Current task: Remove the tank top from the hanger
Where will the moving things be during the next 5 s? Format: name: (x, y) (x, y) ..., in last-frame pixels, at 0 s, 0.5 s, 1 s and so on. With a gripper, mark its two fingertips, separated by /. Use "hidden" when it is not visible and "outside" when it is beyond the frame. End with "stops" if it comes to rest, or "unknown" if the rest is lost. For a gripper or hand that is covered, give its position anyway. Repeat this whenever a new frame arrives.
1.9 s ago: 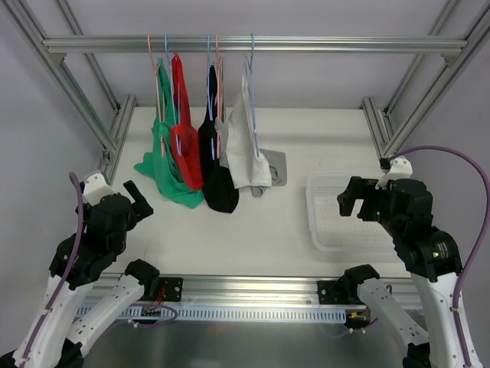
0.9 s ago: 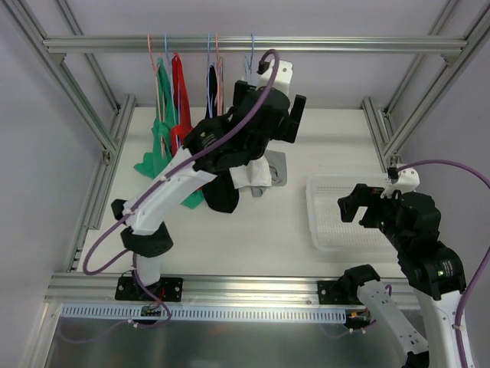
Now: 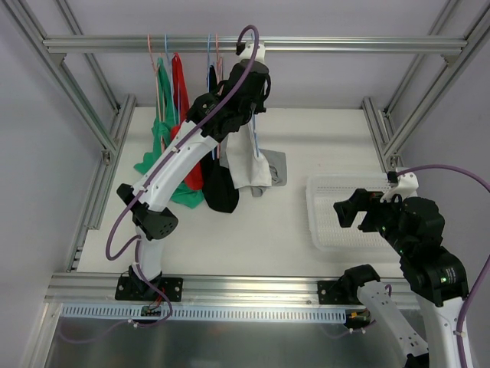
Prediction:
white tank top: (247, 146) (248, 144) (250, 141) (257, 153) (248, 185) (249, 199) (249, 201) (248, 201) (256, 202) (265, 211) (266, 224)
blue wire hanger: (253, 98) (256, 95) (262, 92) (272, 124) (245, 182) (246, 199) (245, 201) (243, 205) (263, 172) (308, 117) (296, 102)
robot's left gripper: (253, 96)/(257, 96) (257, 93)/(258, 93) (264, 87)/(265, 87) (274, 118)/(274, 119) (238, 179)/(238, 179) (238, 199)/(238, 200) (237, 200)/(238, 201) (233, 203)/(233, 203) (234, 189)/(234, 190) (294, 133)/(294, 133) (286, 138)/(287, 139)
robot's right gripper: (336, 203)/(365, 203) (336, 205)/(365, 205) (336, 205)/(365, 205) (331, 207)/(359, 205) (301, 190)/(315, 180) (284, 174)/(291, 167) (284, 170)/(288, 167) (294, 160)/(294, 160) (305, 148)/(305, 148) (306, 196)/(306, 196) (283, 216)/(283, 216)

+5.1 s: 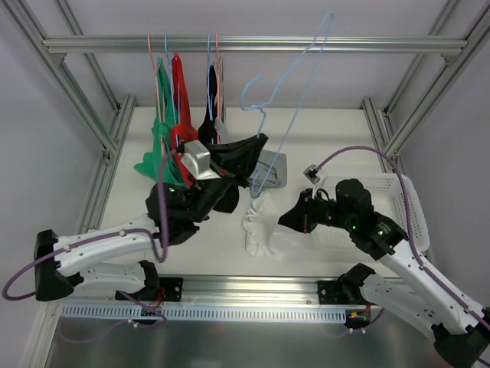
white tank top: (265, 228) (265, 234) (265, 234) (265, 234) (265, 234) (266, 234) (312, 223) (358, 213) (372, 220) (368, 221) (367, 222)
blue wire hanger: (286, 102) (253, 155) (268, 109) (271, 92) (265, 92) (269, 92) (271, 93) (273, 95) stops
robot's left gripper: (265, 134)/(266, 135) (249, 159)/(250, 159) (273, 98)/(273, 98) (273, 92)/(274, 92) (244, 106)/(277, 106) (194, 154)/(224, 159) (165, 163)/(194, 172) (170, 167)/(198, 176) (170, 145)/(203, 153) (209, 103)/(242, 109) (210, 84)/(238, 87)
robot's right gripper: (278, 220)/(278, 219) (287, 207)/(309, 200) (297, 206)/(321, 199) (292, 205)/(316, 198) (271, 218)/(294, 209) (256, 237)/(274, 226) (284, 197)/(284, 197) (380, 178)/(380, 178) (373, 188)/(398, 205) (341, 172)/(360, 182) (336, 175)/(354, 182)

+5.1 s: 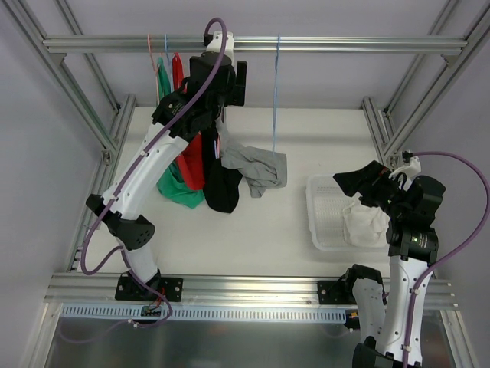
gray tank top: (251, 161) (252, 161) (252, 161) (252, 160) (252, 158) (252, 159) (250, 179) (246, 196) (252, 198) (258, 201) (278, 214)
pink wire hanger: (220, 97) (221, 97) (225, 96) (230, 95) (233, 93) (235, 118) (236, 190) (229, 226) (235, 220) (241, 215) (288, 156)
robot's left gripper: (211, 84)/(238, 87) (212, 83)/(238, 86) (215, 77)/(241, 80) (227, 88)/(236, 89) (237, 86)/(238, 86) (240, 102)/(241, 102) (229, 191)/(230, 191) (228, 233)/(229, 233) (231, 234)/(232, 235) (232, 226)/(232, 226) (275, 179)/(275, 179)
robot's right gripper: (336, 175)/(353, 182) (335, 173)/(353, 181) (334, 173)/(351, 180) (333, 174)/(350, 181) (332, 175)/(350, 181) (330, 176)/(347, 181) (303, 201)/(315, 192) (263, 213)/(273, 203) (272, 197)/(272, 197) (310, 164)/(310, 164) (309, 189)/(309, 189)

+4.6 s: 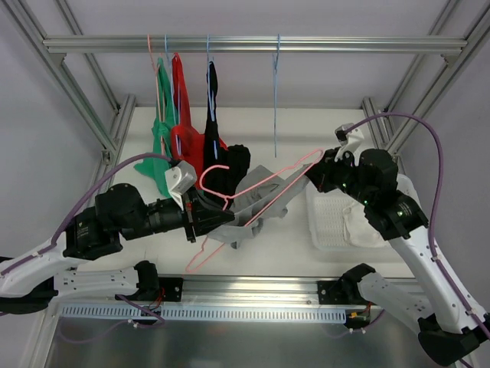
gray tank top: (261, 203) (285, 218) (276, 231) (271, 237) (271, 237) (271, 237) (271, 237) (271, 237) (287, 217) (308, 191) (359, 196)
pink wire hanger: (248, 205) (303, 137) (251, 134) (235, 133) (247, 110) (255, 91) (257, 94) stops
robot's left gripper: (236, 215)/(236, 215) (285, 164)/(285, 165) (211, 143)/(212, 143) (241, 145)/(242, 145) (255, 91)/(256, 91) (261, 85)/(262, 85) (252, 97)/(270, 99) (203, 111)/(238, 116) (154, 155)/(187, 159) (135, 172)/(166, 177) (139, 172)/(170, 178)
robot's right gripper: (305, 169)/(305, 169) (307, 195)/(307, 195) (273, 212)/(292, 203) (282, 202)/(303, 193) (286, 203)/(307, 193) (284, 204)/(305, 195) (271, 212)/(291, 204) (257, 226)/(278, 215) (266, 226)/(267, 226) (307, 169)/(307, 169) (393, 145)/(393, 145)

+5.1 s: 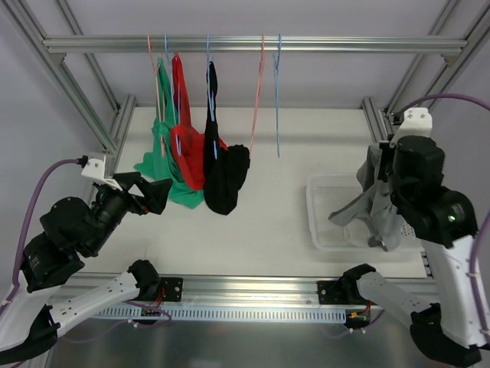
gray tank top: (376, 201) (370, 206) (363, 210) (358, 215) stops
black tank top: (222, 163) (222, 163) (222, 163) (222, 163) (223, 162) (224, 160) (219, 159) (214, 171) (218, 206) (219, 211) (222, 211)
blue wire hanger: (211, 97) (211, 97) (211, 97) (211, 97) (213, 97) (213, 98) (201, 105) (192, 134) (205, 217) (203, 235) (207, 230)
robot's left gripper: (141, 172)/(172, 179) (151, 171)/(182, 180) (157, 145)/(190, 151) (209, 98)/(244, 105) (194, 93)/(215, 93) (212, 96)/(213, 96) (199, 87)/(199, 87) (193, 129)/(193, 129) (206, 223)/(207, 223) (206, 238)/(206, 238) (206, 234)/(207, 234)
robot's right gripper: (392, 155)/(392, 155) (376, 177)/(376, 177) (371, 200)/(393, 216) (354, 167)/(378, 177) (336, 178)/(355, 184) (335, 180)/(354, 184) (334, 179)/(351, 182) (321, 184)/(335, 181) (262, 234)/(271, 220) (244, 214)/(252, 207) (266, 192)/(266, 192)

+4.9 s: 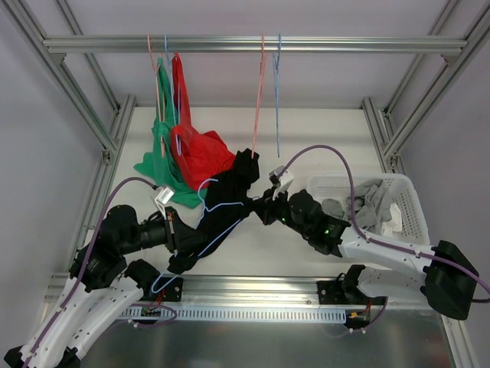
black tank top: (219, 212) (231, 211) (252, 206) (259, 216) (266, 227) (267, 229) (267, 229) (267, 229) (266, 229) (268, 232) (305, 212)
blue wire hanger: (205, 234) (216, 217) (252, 148) (230, 157) (208, 166) (215, 149) (233, 120) (249, 96) stops
robot's left gripper: (206, 235)/(207, 235) (211, 224)/(211, 224) (242, 178)/(242, 179) (219, 161)/(219, 161) (199, 168)/(199, 168) (228, 125)/(228, 125) (250, 88)/(251, 88) (240, 105)/(254, 104) (166, 132)/(196, 131) (150, 178)/(179, 183) (141, 191)/(171, 194)
robot's right gripper: (250, 202)/(250, 202) (286, 176)/(286, 176) (303, 191)/(303, 191) (276, 223)/(276, 223) (269, 209)/(293, 202) (276, 208)/(299, 200) (277, 209)/(300, 201) (264, 225)/(286, 214) (258, 231)/(280, 218) (263, 223)/(263, 223) (318, 182)/(318, 182)

